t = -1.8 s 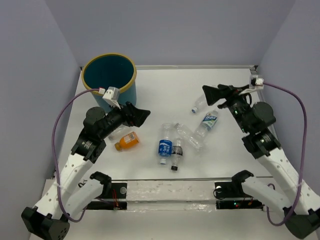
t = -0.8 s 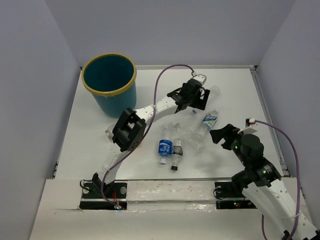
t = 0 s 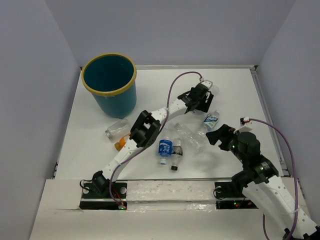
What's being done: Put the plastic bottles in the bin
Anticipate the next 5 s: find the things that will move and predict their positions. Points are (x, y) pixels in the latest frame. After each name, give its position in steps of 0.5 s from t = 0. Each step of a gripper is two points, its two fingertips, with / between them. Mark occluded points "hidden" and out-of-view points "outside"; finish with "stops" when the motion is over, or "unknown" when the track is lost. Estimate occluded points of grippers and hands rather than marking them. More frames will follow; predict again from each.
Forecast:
clear bottle with blue-and-white cap: (206, 99) (198, 57) (159, 37) (104, 55) (104, 66) (116, 81) (115, 84) (119, 85) hidden (118, 86) (118, 86)
bottle with green-and-blue label: (207, 125) (207, 125) (206, 125) (206, 125) (208, 125) (212, 119) (202, 90) (157, 56) (120, 57) (109, 80) (106, 90)
robot's left gripper: (195, 103)/(207, 107) (199, 90)/(208, 94) (124, 41)/(137, 40) (100, 69)/(112, 65) (101, 79)/(112, 75) (99, 76)/(115, 69) (93, 71)/(110, 66) (114, 110)/(130, 109) (131, 129)/(145, 128) (142, 136)/(156, 136) (151, 132)/(167, 133)
robot's right gripper: (207, 133)/(219, 137) (207, 132)/(220, 136) (205, 118)/(220, 123) (204, 119)/(220, 124) (206, 118)/(219, 122) (210, 112)/(221, 116) (212, 84)/(223, 88) (148, 44)/(161, 41) (108, 51)/(119, 45) (106, 71)/(120, 60) (173, 96)/(182, 93)

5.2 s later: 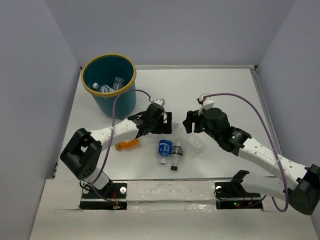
bottle with blue label: (166, 143) (165, 143) (164, 131) (146, 94) (114, 62) (109, 67) (122, 83) stops
clear bottle with white cap: (190, 137) (190, 137) (190, 137) (191, 137) (192, 134) (190, 121) (173, 98) (140, 48) (120, 60) (111, 79) (101, 83)
robot's left gripper: (156, 129)/(172, 130) (159, 129)/(172, 130) (161, 119)/(172, 121) (135, 71)/(149, 69) (85, 46)/(97, 37) (77, 50)/(94, 38) (105, 78)/(123, 73) (141, 125)/(155, 125) (157, 142)/(171, 144) (165, 145)/(179, 148) (175, 143)/(185, 145)
robot's right gripper: (183, 121)/(196, 117) (184, 131)/(198, 127) (180, 133)/(194, 129) (181, 130)/(193, 127) (185, 126)/(194, 123) (185, 115)/(195, 112) (163, 85)/(172, 82) (130, 38)/(140, 34) (111, 52)/(120, 49) (115, 65)/(129, 58) (165, 98)/(180, 92)

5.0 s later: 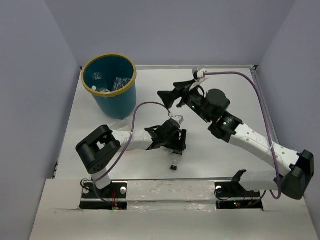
small bottle with black label and cap: (177, 154) (176, 121) (114, 58) (113, 74) (112, 80) stops
orange juice bottle: hidden (127, 142) (127, 142) (127, 142) (127, 142) (127, 142) (125, 146) (124, 148) (127, 149) (136, 113) (115, 59)
robot's left gripper: (174, 144)/(186, 147) (171, 112)/(183, 114) (100, 44)/(114, 38) (85, 58)/(101, 49) (92, 67)/(109, 60) (96, 104)/(114, 99) (94, 107)/(113, 103) (95, 108)/(113, 104) (96, 113)/(114, 108) (100, 116)/(117, 111) (110, 122)/(126, 116)
robot's right gripper: (159, 91)/(174, 83) (188, 118)/(201, 115) (176, 130)/(188, 125) (157, 141)/(168, 135) (135, 141)/(141, 131) (126, 144)/(129, 129) (128, 154)/(130, 141) (127, 158)/(130, 144) (125, 154)/(128, 144) (135, 120)/(142, 108) (110, 67)/(120, 58)

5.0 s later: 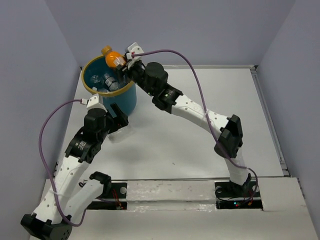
orange juice bottle: (114, 59) (117, 86) stops
wide clear plastic jar: (120, 132) (120, 132) (120, 131) (120, 131) hidden (119, 132) (119, 132) (120, 135) (122, 140) (138, 144) (142, 148)
robot's left gripper: (110, 122)/(126, 116) (113, 127)/(130, 122) (118, 125)/(135, 125) (122, 129)/(138, 132) (132, 125)/(150, 129) (117, 107)/(135, 106) (113, 112)/(131, 112) (114, 113)/(132, 114) (112, 114)/(129, 115) stops
robot's right gripper: (109, 67)/(120, 58) (107, 77)/(120, 65) (152, 95)/(165, 84) (181, 106)/(193, 95) (178, 121)/(187, 113) (152, 132)/(163, 133) (122, 121)/(133, 124) (116, 122)/(128, 126) (122, 127)/(127, 129) (148, 126)/(149, 126) (145, 129)/(158, 127)

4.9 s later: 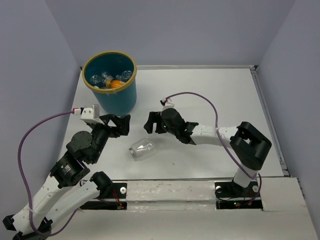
wide clear plastic jar: (142, 148) (141, 145) (136, 143) (129, 137) (131, 140) (138, 145) (142, 149) (141, 148) (141, 148) (142, 146) (145, 133)
robot's right gripper: (145, 126)/(157, 125) (147, 142)/(156, 138) (151, 141)/(152, 141) (140, 134)/(149, 126) (129, 133)/(139, 124) (131, 138)/(141, 130) (135, 133)/(147, 124) (140, 161)/(156, 158) (136, 149)/(150, 152) (139, 139)/(152, 144) (139, 136)/(151, 139)

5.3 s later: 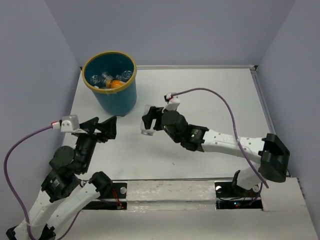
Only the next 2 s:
wide clear plastic jar: (149, 120) (127, 73) (113, 68) (110, 71) (114, 73)
robot's left gripper: (97, 117)/(115, 115) (88, 119)/(103, 115) (91, 118)/(107, 114) (97, 116)/(114, 112) (113, 113)/(130, 112)
robot's right gripper: (143, 115)/(157, 113) (112, 49)/(130, 43) (109, 63)/(125, 53) (173, 90)/(175, 89) (216, 112)/(228, 108)

